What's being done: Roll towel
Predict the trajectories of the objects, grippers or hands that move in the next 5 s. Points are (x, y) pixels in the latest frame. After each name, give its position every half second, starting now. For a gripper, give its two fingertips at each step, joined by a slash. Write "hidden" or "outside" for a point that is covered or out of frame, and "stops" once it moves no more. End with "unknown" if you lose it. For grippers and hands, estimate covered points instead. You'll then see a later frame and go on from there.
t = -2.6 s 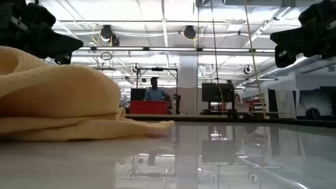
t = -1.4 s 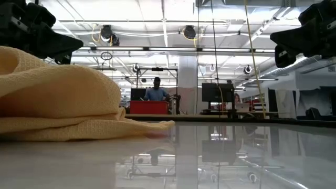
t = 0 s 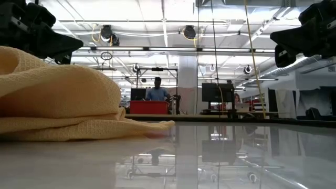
robot's left gripper: (82, 46)/(81, 45) (83, 48)/(83, 47) (84, 47)/(83, 46) (84, 48)/(83, 48) (84, 49)/(83, 48) (84, 49)/(83, 48) (86, 28)/(85, 27) outside (81, 18)/(80, 17) (83, 47)/(83, 45) (81, 61)/(76, 54)
robot's right gripper: (271, 36)/(271, 36) (271, 40)/(271, 40) (271, 40)/(271, 40) (267, 33)/(267, 33) outside outside outside (253, 22)/(253, 22) (235, 43)/(235, 43) (186, 82)/(186, 88) (141, 126)/(148, 130)

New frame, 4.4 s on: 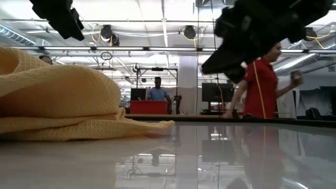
yellow waffle towel: (61, 101) (60, 101) (63, 101) (77, 99) (120, 91) (155, 86) (156, 87) (153, 88) (153, 85) (156, 75) (161, 75)
robot's left gripper: (82, 42)/(82, 41) (81, 59)/(77, 53) (80, 74)/(74, 69) (88, 79)/(82, 74) (137, 45)/(136, 39) (161, 5)/outside outside (179, 38)/(190, 32) (167, 13)/(167, 13) outside (127, 37)/(125, 28)
robot's right gripper: (198, 71)/(197, 74) (146, 124)/(153, 128) (141, 127)/(144, 128) (180, 107)/(180, 107) (209, 21)/(209, 21) outside outside outside outside outside outside

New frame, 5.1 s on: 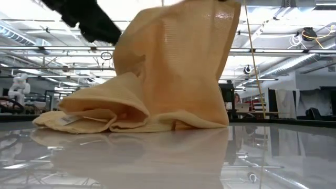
yellow waffle towel: (162, 75) (168, 75) (169, 69) (171, 63) (172, 59) (169, 61) (167, 70) (161, 91) (164, 122) (167, 137) (170, 138)
robot's left gripper: (123, 45)/(120, 37) (109, 83)/(108, 87) (118, 93)/(117, 94) outside outside outside outside (99, 44)/(95, 40) (65, 96)/(61, 93) (47, 121)/(44, 123) (83, 97)/(83, 97)
robot's right gripper: (219, 0)/(219, 0) outside outside outside outside outside outside outside (332, 53)/(328, 55) (282, 43)/(279, 46) (245, 47)/(247, 47)

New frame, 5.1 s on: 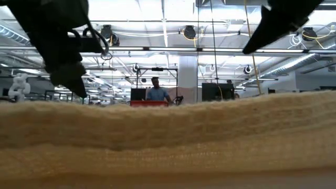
yellow waffle towel: (170, 138) (170, 138) (171, 141) (172, 144) (172, 143) (169, 136) (156, 125) (155, 120) (153, 115) (155, 120) (160, 125)
robot's left gripper: (85, 96)/(86, 97) (87, 104)/(89, 108) (94, 108)/(97, 111) (54, 105)/(52, 98) (29, 113)/(29, 112) (40, 125)/(40, 125) (84, 92)/(84, 92) (127, 73)/(127, 73) (132, 75)/(132, 76) (119, 54)/(124, 60) (120, 69)/(117, 64)
robot's right gripper: (245, 55)/(247, 55) (261, 110)/(261, 111) (279, 131)/(278, 131) (251, 109)/(250, 107) (241, 103)/(240, 103) (241, 104)/(240, 104) (235, 109)/(235, 108) (253, 122)/(252, 124) (229, 136)/(229, 137) (212, 121)/(212, 122) (218, 91)/(218, 91)

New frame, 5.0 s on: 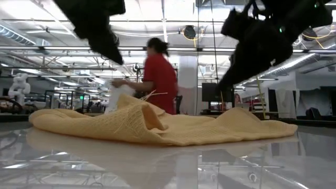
yellow waffle towel: (160, 125) (175, 125) (179, 125) (174, 125) (168, 125) (163, 125) (163, 125) (159, 127) (155, 128) (159, 128) (167, 130)
robot's left gripper: (120, 69)/(117, 64) (95, 127)/(95, 131) (107, 117)/(107, 119) (106, 98)/(97, 96) (81, 128)/(70, 132) (30, 89)/(29, 89) (88, 111)/(84, 114) (35, 129)/(19, 139) (35, 114)/(20, 122) (89, 42)/(89, 43) (116, 69)/(115, 72)
robot's right gripper: (218, 91)/(218, 91) (259, 133)/(259, 133) (271, 120)/(269, 122) (249, 106)/(247, 107) (236, 105)/(235, 106) (219, 95)/(220, 96) (174, 66)/(175, 66) (151, 102)/(158, 100) (150, 120)/(152, 119) (152, 102)/(152, 102) (160, 109)/(160, 109)

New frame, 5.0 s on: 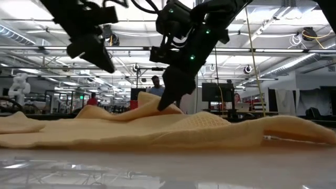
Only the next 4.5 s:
yellow waffle towel: (167, 130) (172, 136) (173, 138) (173, 138) (173, 137) (171, 131) (170, 131) (172, 135) stops
robot's left gripper: (116, 69)/(115, 72) (140, 83)/(140, 85) (150, 94)/(150, 96) (157, 104)/(158, 106) (165, 100)/(165, 100) (142, 58)/(142, 58) (121, 49)/(121, 49) (117, 50)/(117, 50) (119, 74)/(120, 75) (118, 98)/(120, 102)
robot's right gripper: (160, 109)/(160, 109) (173, 104)/(172, 102) (203, 75)/(197, 73) (214, 101)/(209, 98) (212, 98)/(208, 96) (221, 77)/(220, 73) (210, 104)/(207, 99) (204, 115)/(198, 106) (209, 121)/(201, 115) (202, 119)/(196, 114)

